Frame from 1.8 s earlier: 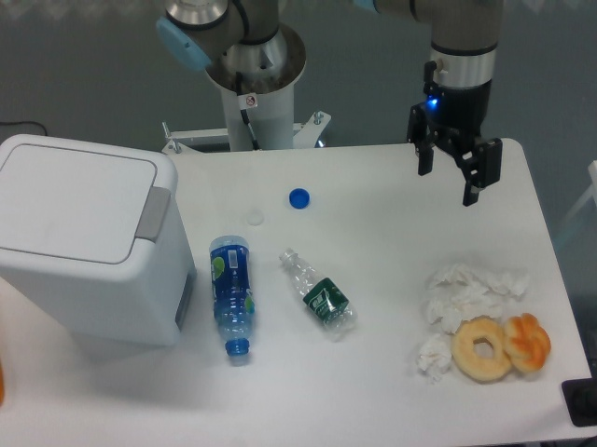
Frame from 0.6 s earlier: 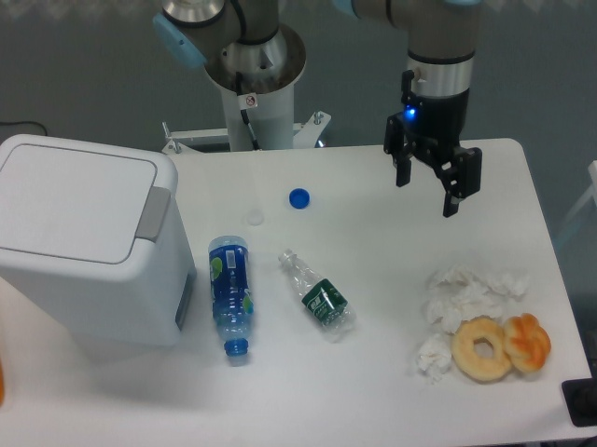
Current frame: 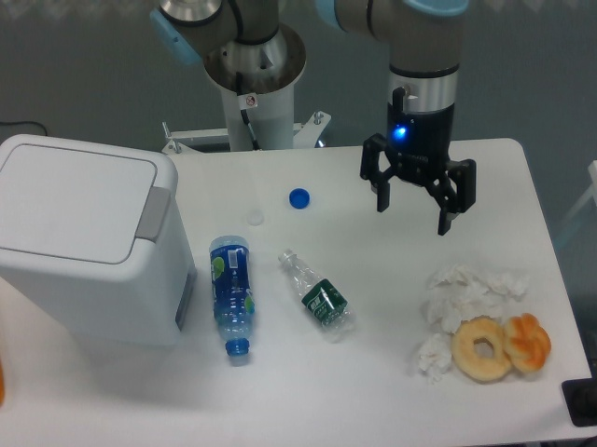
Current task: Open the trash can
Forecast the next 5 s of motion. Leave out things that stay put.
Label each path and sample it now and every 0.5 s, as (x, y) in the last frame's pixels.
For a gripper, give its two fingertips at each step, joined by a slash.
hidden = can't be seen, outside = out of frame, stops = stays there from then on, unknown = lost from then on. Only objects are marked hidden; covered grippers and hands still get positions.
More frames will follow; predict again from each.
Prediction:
gripper: (442, 231)/(385, 210) (422, 234)/(356, 220) (403, 223)/(333, 214) (372, 227)/(301, 219) (349, 229)/(277, 220) (333, 222)/(259, 215) (312, 222)/(237, 216) (292, 225)/(217, 217) (263, 230)/(192, 220) (245, 231)/(175, 218) (230, 234)/(161, 220)

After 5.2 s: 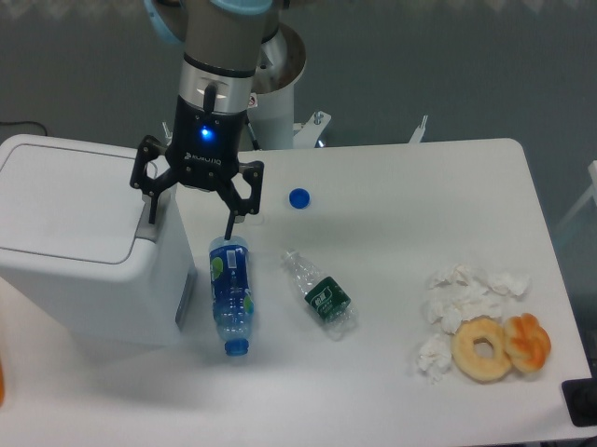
white trash can lid: (73, 202) (73, 202) (73, 202) (73, 202) (68, 196) (42, 170) (8, 162) (9, 173) stops
gripper: (224, 236)/(156, 221) (223, 235)/(155, 220) (224, 238)/(156, 222) (223, 237)/(156, 222) (223, 238)/(157, 223) (224, 238)/(157, 223) (223, 236)/(156, 221) (251, 231)/(179, 218) (306, 247)/(236, 231) (351, 261)/(290, 242) (393, 250)/(335, 231)

